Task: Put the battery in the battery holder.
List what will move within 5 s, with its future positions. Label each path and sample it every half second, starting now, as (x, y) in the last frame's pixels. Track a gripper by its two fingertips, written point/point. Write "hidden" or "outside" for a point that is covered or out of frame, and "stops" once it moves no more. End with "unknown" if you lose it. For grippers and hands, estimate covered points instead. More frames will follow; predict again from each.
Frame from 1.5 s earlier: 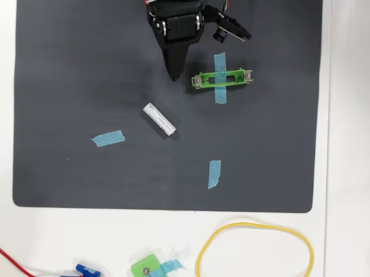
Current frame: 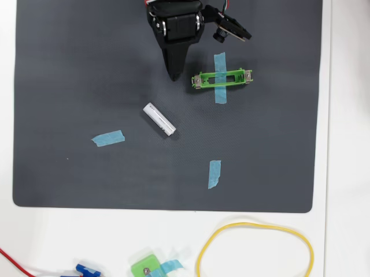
gripper: (175, 80)/(175, 80) (175, 80)/(175, 80) (175, 80)/(175, 80) (171, 83)/(171, 85) (187, 92)/(168, 118) (192, 95)/(174, 122) (187, 103)/(165, 126) (183, 103)/(163, 128) (180, 104)/(155, 124) (180, 99)/(153, 116) (181, 97)/(154, 115)

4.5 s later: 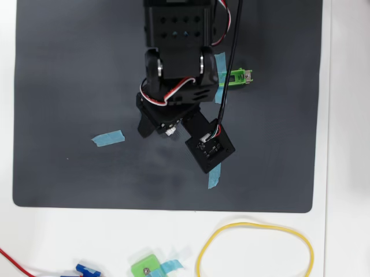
gripper: (180, 99)/(153, 116) (181, 97)/(154, 115) (183, 104)/(157, 124) (182, 106)/(158, 126) (177, 107)/(152, 127) (177, 112)/(152, 132) (176, 113)/(151, 133) (169, 112)/(145, 132) (166, 102)/(143, 124) (166, 92)/(144, 113) (165, 92)/(162, 95)

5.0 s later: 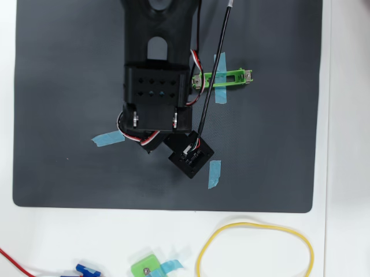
white AA battery: hidden hidden (180, 109) (211, 92) (227, 83) (227, 83) (235, 80) hidden hidden hidden hidden
gripper: (165, 92)/(162, 95) (165, 91)/(162, 95) (180, 88)/(178, 92) (203, 76)/(203, 81) (215, 69)/(216, 74) (215, 69)/(216, 74) (220, 65)/(221, 69) (216, 62)/(217, 67) (218, 65)/(218, 69) (214, 65)/(215, 69) (212, 65)/(212, 69)

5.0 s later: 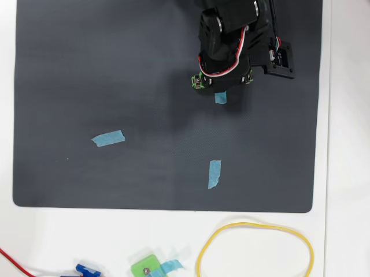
gripper: (212, 65)/(212, 69) (212, 65)/(214, 103) (212, 65)/(213, 78) (213, 66)/(213, 66) (212, 65)/(212, 65) (213, 64)/(213, 64) (186, 79)/(186, 79) (175, 74)/(175, 74) (174, 78)/(174, 78) stops

